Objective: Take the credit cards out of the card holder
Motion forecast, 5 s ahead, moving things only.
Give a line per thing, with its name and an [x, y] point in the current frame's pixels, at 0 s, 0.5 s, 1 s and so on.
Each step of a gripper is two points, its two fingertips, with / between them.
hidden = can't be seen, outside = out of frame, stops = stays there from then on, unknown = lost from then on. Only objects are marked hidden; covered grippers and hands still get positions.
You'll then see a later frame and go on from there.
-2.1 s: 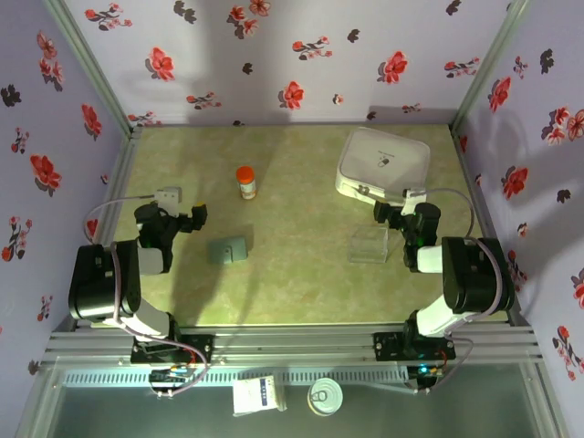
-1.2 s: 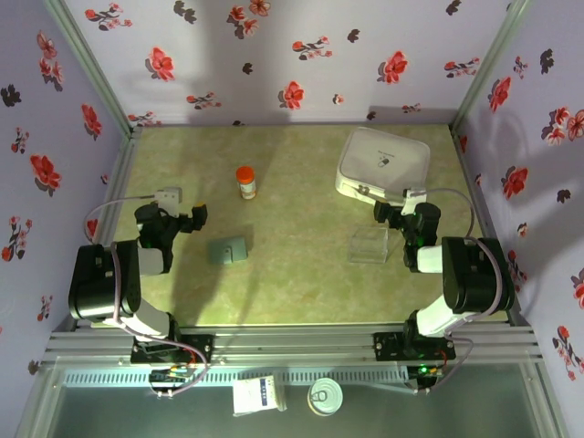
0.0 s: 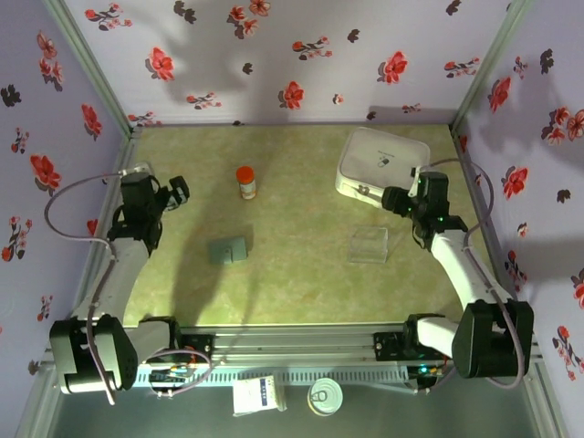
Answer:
clear plastic box: [369, 245] [369, 245] [369, 245] [347, 226] [321, 206] [301, 188] stops
robot's left gripper: [145, 195]/[177, 182] [154, 207]/[186, 196] [152, 212]/[184, 201] [150, 212]/[182, 201] [148, 213]/[180, 202] [149, 214]/[182, 203] [150, 215]/[182, 204] [151, 215]/[183, 204] [168, 218]/[199, 208] [211, 228]/[238, 220] [223, 236]/[249, 229]
robot's right gripper: [389, 194]/[412, 199] [386, 232]/[397, 237] [385, 245]/[390, 247] [383, 244]/[384, 244] [355, 220]/[356, 220] [318, 190]/[319, 190] [315, 190]/[317, 190] [314, 191]/[316, 191] [311, 190]/[317, 190] [312, 187]/[323, 187] [317, 195]/[328, 195]

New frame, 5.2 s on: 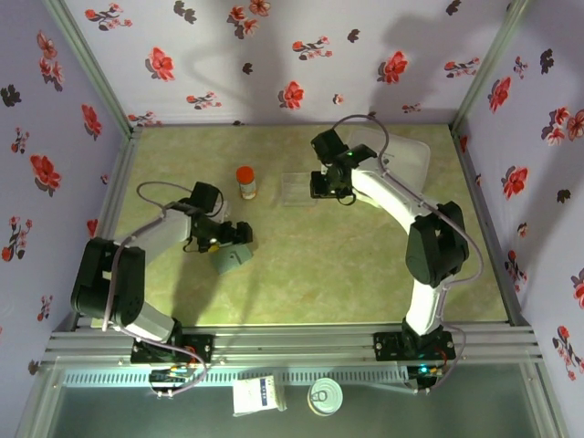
green card holder: [232, 256] [237, 264] [238, 265] [238, 265] [238, 265] [251, 257] [280, 238] [292, 236] [297, 235] stops
robot's left gripper: [221, 246]/[249, 240] [228, 261]/[258, 265] [224, 254]/[255, 259] [226, 258]/[255, 266] [226, 260]/[252, 268] [245, 251]/[269, 255] [272, 235]/[297, 234] [278, 237]/[303, 234] [278, 236]/[297, 232] [261, 232]/[273, 227] [266, 228]/[266, 228]
robot's right gripper: [317, 194]/[328, 193] [319, 197]/[331, 197] [320, 197]/[332, 196] [320, 197]/[333, 196] [321, 198]/[333, 198] [324, 205]/[336, 205] [339, 209]/[351, 208] [339, 210]/[351, 210] [327, 211]/[339, 212] [299, 224]/[310, 225] [295, 233]/[305, 232]

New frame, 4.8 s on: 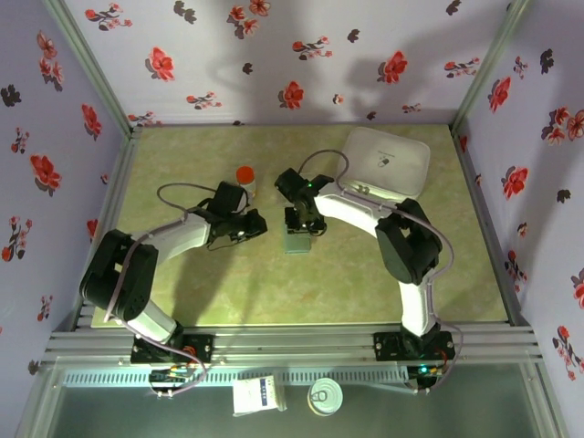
robot's left gripper: [263, 230]/[265, 229] [269, 227]/[269, 227] [284, 231]/[284, 231] [290, 236]/[290, 236] [287, 236]/[287, 236] [287, 236]/[288, 235] [288, 236]/[291, 235] [289, 236]/[292, 234] [283, 225]/[287, 223] [269, 221]/[273, 219] [265, 228]/[270, 225]
robot's right gripper: [296, 230]/[306, 230] [296, 234]/[305, 234] [299, 234]/[301, 234] [301, 233]/[301, 233] [318, 232]/[319, 232] [318, 228]/[324, 227] [314, 233]/[321, 234] [314, 236]/[316, 236] [324, 232]/[325, 233] [316, 226]/[317, 226] [302, 223]/[303, 223]

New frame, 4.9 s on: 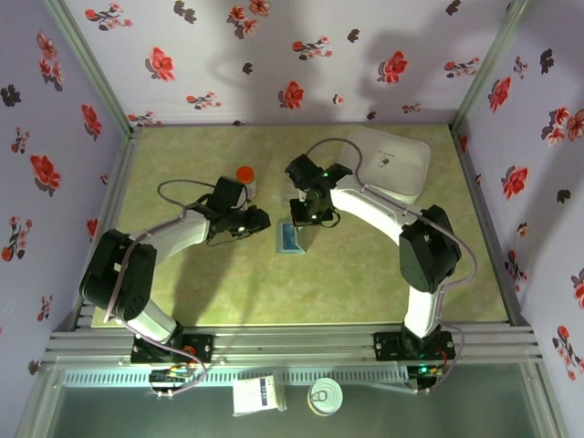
robot's left gripper: [264, 227]/[269, 225] [275, 232]/[277, 232] [280, 237]/[280, 237] [274, 240]/[274, 240] [267, 246]/[267, 246] [267, 246]/[267, 246] [267, 246]/[267, 246] [266, 246]/[266, 246] [268, 230]/[270, 230] [275, 238]/[280, 236] [275, 241]/[279, 240]
robot's right gripper: [303, 223]/[304, 223] [310, 223]/[311, 223] [327, 230]/[328, 230] [328, 233]/[329, 233] [324, 236]/[325, 236] [327, 241]/[329, 241] [333, 242]/[341, 240] [335, 242]/[346, 240] [326, 227]/[337, 225] [300, 230]/[310, 230] [290, 235]/[298, 237]

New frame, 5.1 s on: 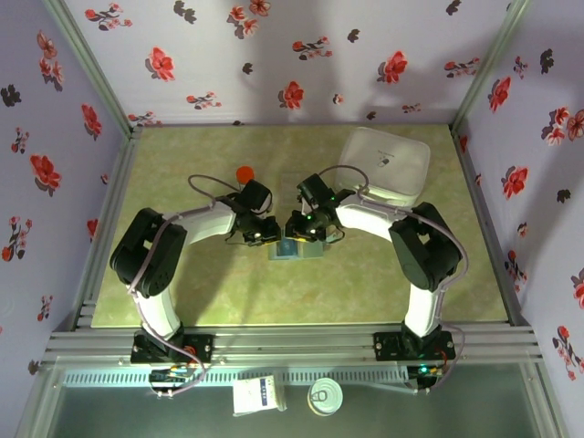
blue credit card: [287, 243] [287, 243] [288, 243] [290, 243] [290, 243] [290, 243] [290, 243] [290, 242] [290, 242] [296, 241] [304, 237]
robot's right gripper: [289, 236]/[296, 238] [288, 236]/[295, 238] [288, 239]/[294, 240] [291, 240]/[298, 241] [293, 234]/[301, 235] [303, 236]/[309, 238] [299, 238]/[304, 240] [296, 241]/[301, 243] [294, 240]/[296, 242] [302, 239]/[303, 239] [309, 235]/[309, 235]

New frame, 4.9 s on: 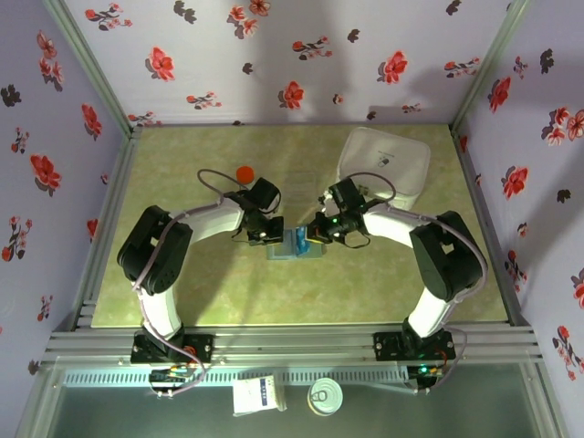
blue credit card: [303, 240] [306, 224] [306, 213] [306, 204] [305, 197] [301, 190] [297, 183] [301, 193] [302, 200] stops
robot's left gripper: [279, 241]/[279, 241] [277, 229]/[278, 229] [270, 227]/[272, 227] [268, 230]/[270, 230] [268, 228]/[271, 227] [268, 224]/[271, 223] [265, 226]/[268, 226] stops
robot's right gripper: [307, 237]/[308, 237] [310, 223]/[311, 223] [310, 206]/[311, 206] [310, 203]/[311, 203] [309, 195]/[309, 195] [303, 185]/[303, 184] [299, 181]/[299, 181] [303, 192]/[303, 192] [301, 200]/[301, 199] [301, 198]/[302, 193] [304, 178]/[304, 177]

